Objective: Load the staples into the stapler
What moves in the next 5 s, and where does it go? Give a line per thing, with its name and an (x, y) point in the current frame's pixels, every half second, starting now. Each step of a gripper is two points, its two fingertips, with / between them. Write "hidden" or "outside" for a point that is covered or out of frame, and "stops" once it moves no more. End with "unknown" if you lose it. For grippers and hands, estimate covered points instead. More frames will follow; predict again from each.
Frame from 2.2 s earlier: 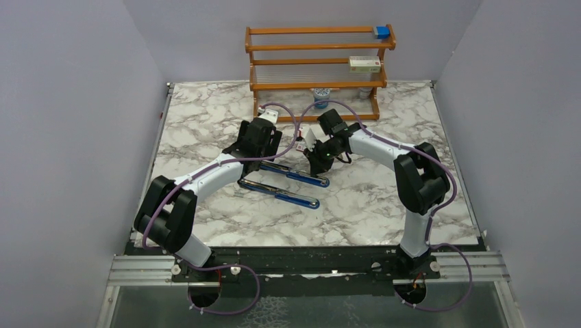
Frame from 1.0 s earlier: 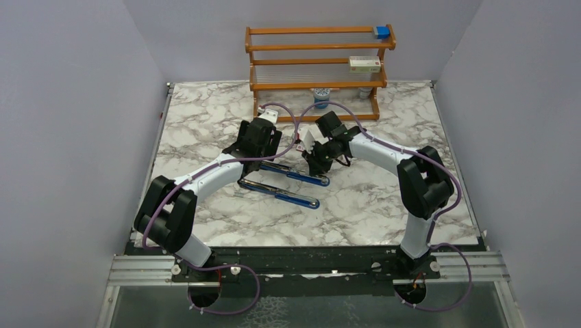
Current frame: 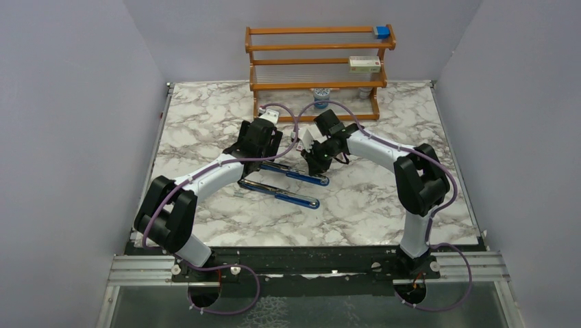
robot's right gripper: (311, 174)/(311, 173) (310, 174)/(311, 172) (310, 175)/(311, 172) (309, 176)/(311, 171) (309, 177)/(311, 171) (306, 171)/(309, 164) (302, 169)/(306, 163) (304, 170)/(308, 164) (310, 172)/(314, 165) (317, 174)/(322, 168) (301, 164)/(306, 157)

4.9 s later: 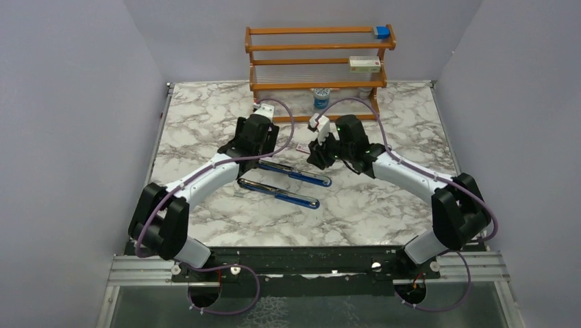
small silver staple strip: hidden hidden (241, 194) (241, 194) (241, 194) (241, 194) (241, 194) (241, 194) (243, 192) (294, 139) (326, 115)
robot's left gripper: (245, 138)/(266, 143) (212, 143)/(235, 141) (208, 155)/(232, 152) (207, 154)/(231, 151) (207, 153)/(231, 150) (206, 153)/(231, 150) (206, 153)/(231, 150) (206, 153)/(231, 150) (207, 133)/(233, 130) (226, 81)/(254, 90) (276, 101)/(287, 127)
robot's right gripper: (306, 161)/(311, 154) (258, 209)/(260, 200) (256, 218)/(259, 208) (254, 203)/(256, 192) (247, 201)/(249, 190) (242, 203)/(243, 192) (240, 198)/(241, 193) (240, 197)/(241, 195) (244, 197)/(245, 195) (301, 137)/(302, 136) (331, 119)/(332, 117)

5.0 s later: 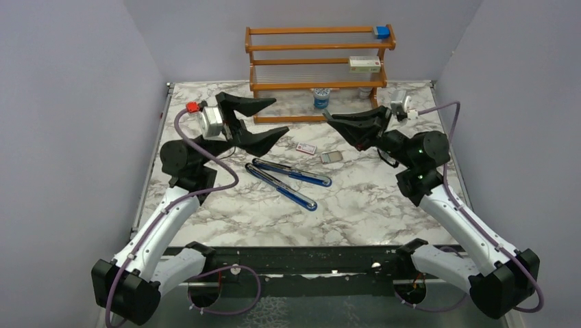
small silver staple strip: (326, 114) (328, 134) (328, 142) (326, 142) (325, 143) (325, 143) (325, 143) (326, 144) (327, 144) (312, 155) hidden
robot's left gripper: (275, 98)/(287, 124) (302, 119)/(304, 149) (311, 124)/(311, 152) (319, 127)/(318, 155) (323, 129)/(322, 155) (326, 134)/(326, 153) (327, 137)/(327, 150) (328, 140)/(328, 145) (330, 140)/(330, 145) (315, 151)/(316, 156) (303, 188)/(303, 191)
robot's right gripper: (330, 118)/(331, 116) (334, 140)/(334, 136) (334, 144)/(333, 141) (332, 144)/(331, 141) (331, 145)/(330, 142) (330, 145)/(330, 142) (330, 145)/(330, 142) (331, 146)/(331, 142) (336, 156)/(335, 137) (354, 121)/(363, 107) (342, 134)/(353, 127)

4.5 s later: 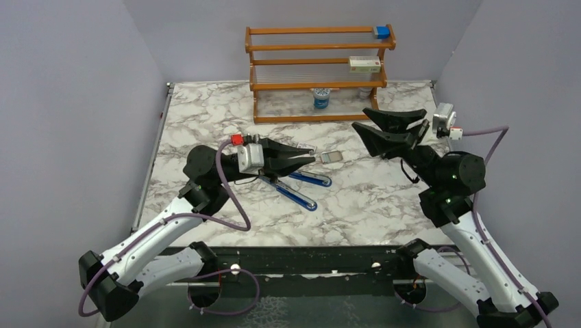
small silver staple strip: (312, 155) hidden hidden hidden hidden hidden (283, 216) stops
robot's left gripper: (315, 151)/(316, 156) (303, 188)/(303, 192) (289, 211)/(288, 214) (287, 217)/(286, 220) (287, 215)/(285, 222) (289, 181)/(290, 194) (258, 144)/(273, 153) (246, 144)/(263, 151) stops
robot's right gripper: (354, 120)/(363, 107) (342, 134)/(354, 127) (350, 134)/(363, 127) (348, 137)/(361, 130) (347, 137)/(359, 131) (344, 142)/(357, 132) (301, 196)/(308, 181) (297, 234)/(300, 218) (289, 228)/(292, 213) (282, 222)/(285, 211) (282, 219)/(283, 214)

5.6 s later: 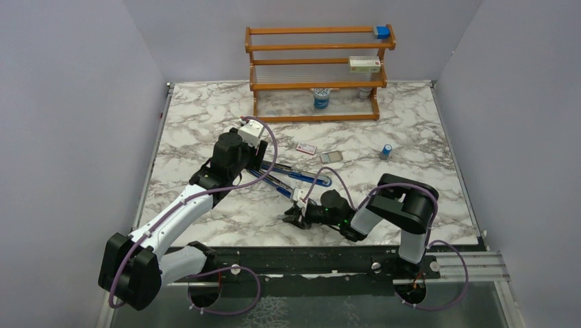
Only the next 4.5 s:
small silver staple strip: (283, 216) (283, 216) (281, 215) (289, 191) (304, 162) (307, 165) (309, 168) (309, 170) stops
robot's left gripper: (245, 144)/(262, 151) (246, 145)/(262, 152) (246, 145)/(263, 152) (239, 142)/(257, 146) (252, 132)/(269, 136) (254, 140)/(270, 146) (253, 143)/(269, 149) stops
robot's right gripper: (282, 219)/(284, 214) (283, 219)/(284, 215) (283, 219)/(283, 217) (276, 193)/(277, 191) (306, 161)/(307, 159) (310, 164)/(311, 162) (311, 165)/(312, 163) (312, 168)/(312, 166) stops

